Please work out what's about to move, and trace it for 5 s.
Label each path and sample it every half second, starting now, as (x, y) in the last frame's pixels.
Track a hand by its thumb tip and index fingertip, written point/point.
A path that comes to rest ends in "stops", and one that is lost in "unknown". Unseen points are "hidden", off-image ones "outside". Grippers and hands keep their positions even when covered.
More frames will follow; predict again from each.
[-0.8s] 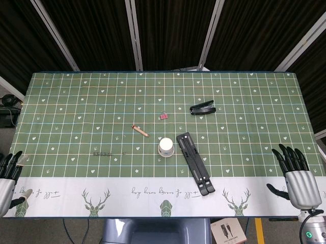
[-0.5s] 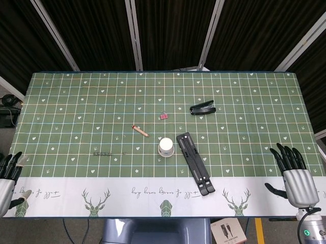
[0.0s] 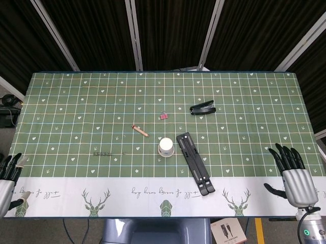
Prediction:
left robot hand: (30, 192)/(27, 158) (45, 177)/(44, 158) (76, 161)/(78, 150) (97, 155)/(100, 147) (105, 155)/(107, 148) (107, 155)/(109, 150) (108, 156)/(110, 151) (108, 156)/(110, 152) (108, 155)/(109, 152) (107, 152)/(108, 149) (109, 150)/(111, 146)

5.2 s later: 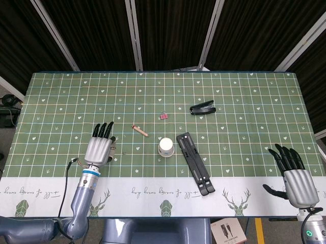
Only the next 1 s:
thin metal drill bit: (106, 147) (114, 148) (119, 150)
left robot hand: (113, 149)/(114, 145) (121, 150)/(122, 146) (126, 153)/(127, 149)

